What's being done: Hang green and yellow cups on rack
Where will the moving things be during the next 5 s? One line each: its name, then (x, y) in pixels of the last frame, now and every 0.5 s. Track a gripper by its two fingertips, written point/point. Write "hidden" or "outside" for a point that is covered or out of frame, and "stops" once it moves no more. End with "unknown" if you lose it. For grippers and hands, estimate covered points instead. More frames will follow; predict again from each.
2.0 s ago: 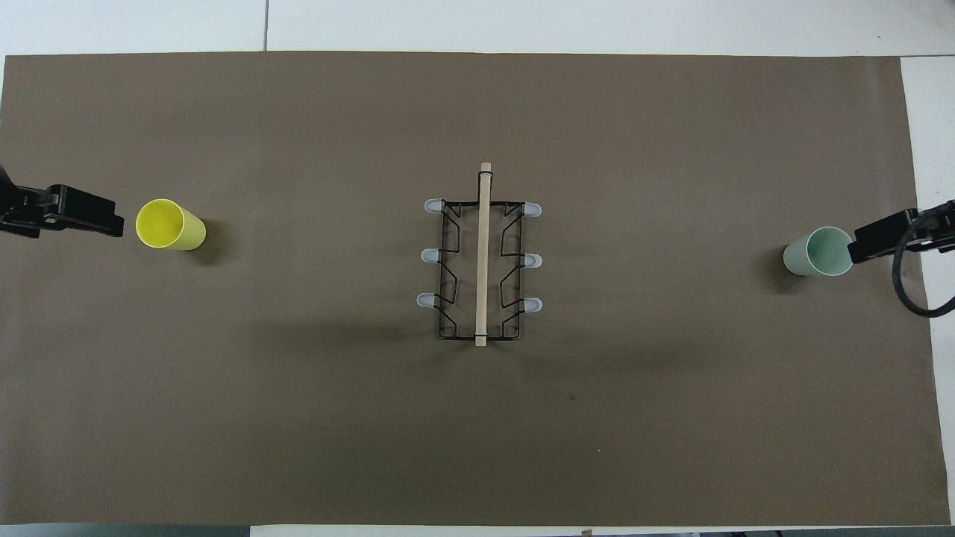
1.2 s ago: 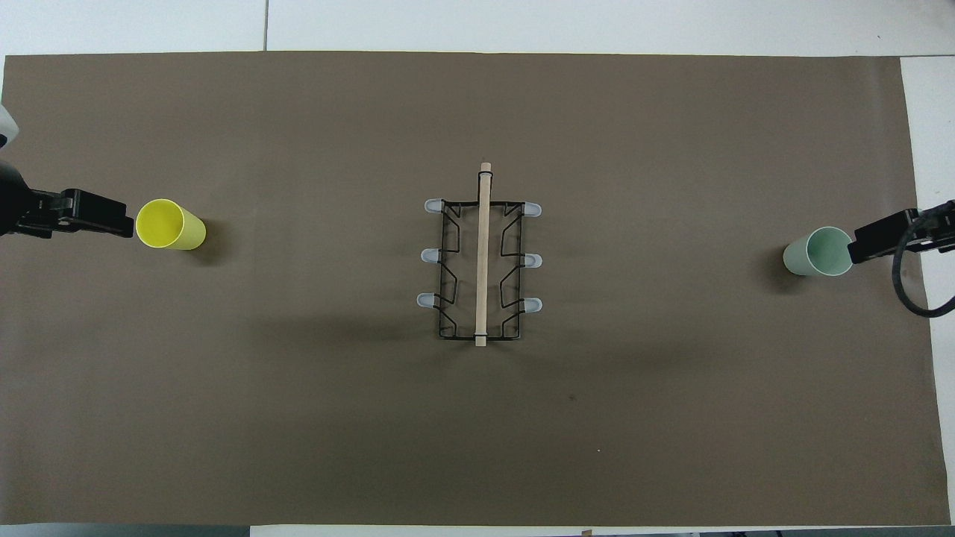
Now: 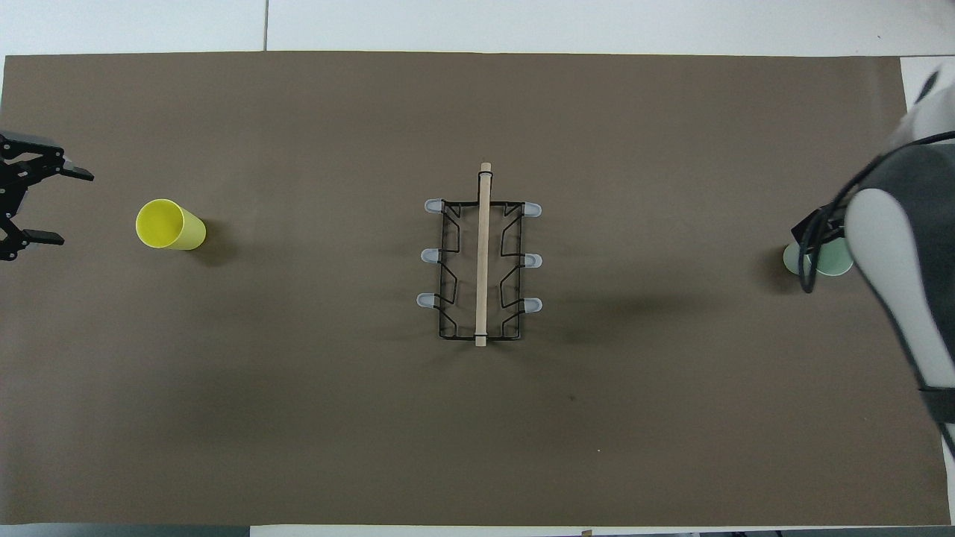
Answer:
yellow cup: (170, 225) (170, 225) (170, 225) (170, 225) (171, 224) (167, 215) (153, 197) (175, 189) (259, 211) hidden (366, 270)
pale green cup: (819, 252) (819, 252) (819, 252) (819, 252) (820, 252) (825, 252) (831, 252) (860, 242) (846, 237) (820, 249) (813, 270)
robot's left gripper: (83, 177)/(57, 236) (63, 180)/(70, 240) (90, 214)/(106, 262) (140, 224)/(164, 266) (163, 217)/(191, 254) (173, 215)/(202, 251) (168, 196)/(189, 223) (172, 172)/(188, 209) (246, 180)/(239, 220) (323, 218)/(303, 255) (364, 244)/(343, 282)
robot's right gripper: (879, 218)/(807, 243) (779, 207)/(747, 259) (770, 236)/(764, 292) (777, 242)/(784, 295) (797, 232)/(811, 284) (814, 228)/(831, 279) (826, 231)/(840, 267) (845, 214)/(847, 254) (867, 227)/(843, 265) (848, 232)/(823, 271) (820, 266)/(797, 300)

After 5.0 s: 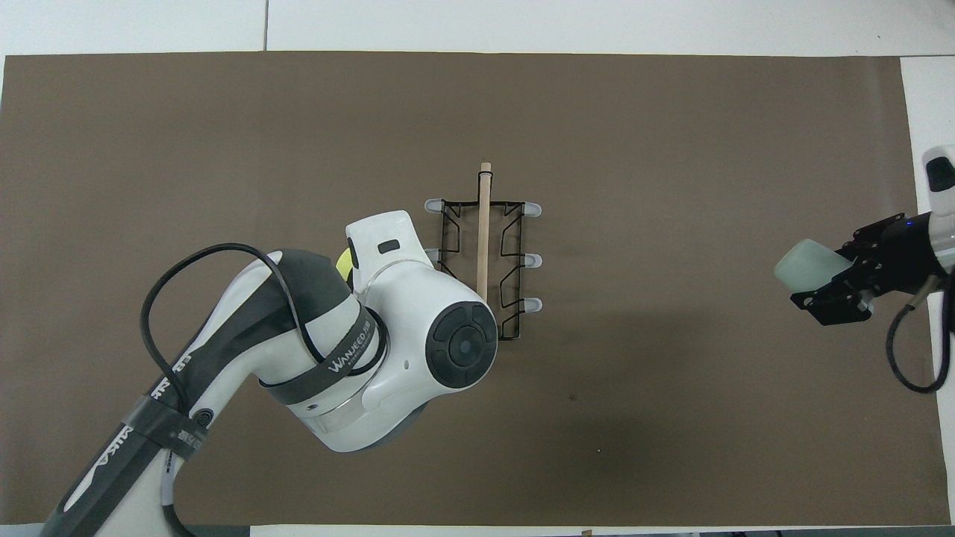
yellow cup: (364, 268) (394, 285) (415, 300) (429, 307) stops
pale green cup: (813, 270) (813, 270) (786, 271) (694, 283) (575, 273) (533, 292) (527, 298) (525, 308) stops
robot's left gripper: (362, 243)/(341, 280) (387, 260)/(365, 297) (412, 273)/(390, 311) (427, 276)/(403, 317) (435, 266)/(389, 315) (322, 234)/(255, 262) (195, 218)/(123, 230) (101, 220)/(20, 226) (98, 231)/(18, 232) stops
robot's right gripper: (821, 265)/(797, 299) (796, 254)/(789, 290) (758, 250)/(764, 290) (674, 257)/(675, 299) (565, 249)/(553, 287) (529, 267)/(516, 303) (523, 274)/(509, 311) (522, 286)/(508, 322) (536, 278)/(518, 329) (669, 268)/(666, 322) (772, 258)/(779, 313)

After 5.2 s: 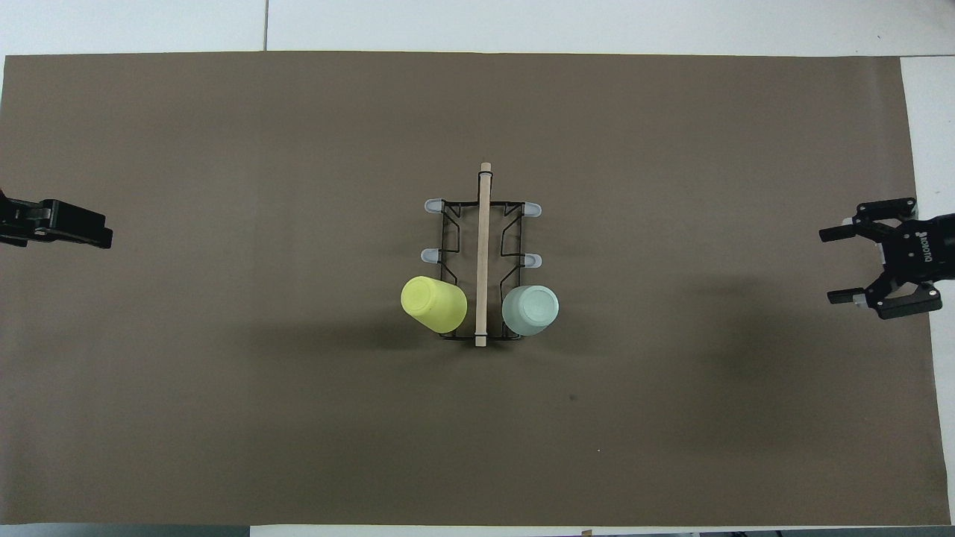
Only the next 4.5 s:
robot's left gripper: (102, 238)/(22, 237) (103, 238)/(24, 237) (103, 238)/(24, 237) (111, 238)/(32, 236) (121, 239)/(42, 235) (122, 239)/(44, 235) (127, 239)/(48, 234) (127, 239)/(48, 234) (139, 238)/(60, 235) (140, 238)/(61, 236)
robot's right gripper: (824, 237)/(831, 294) (889, 219)/(867, 273) (912, 244)/(839, 270) (932, 253)/(850, 262) (946, 250)/(860, 259) outside/(878, 254) outside/(896, 252) outside/(899, 243) outside/(886, 243) outside/(886, 242)

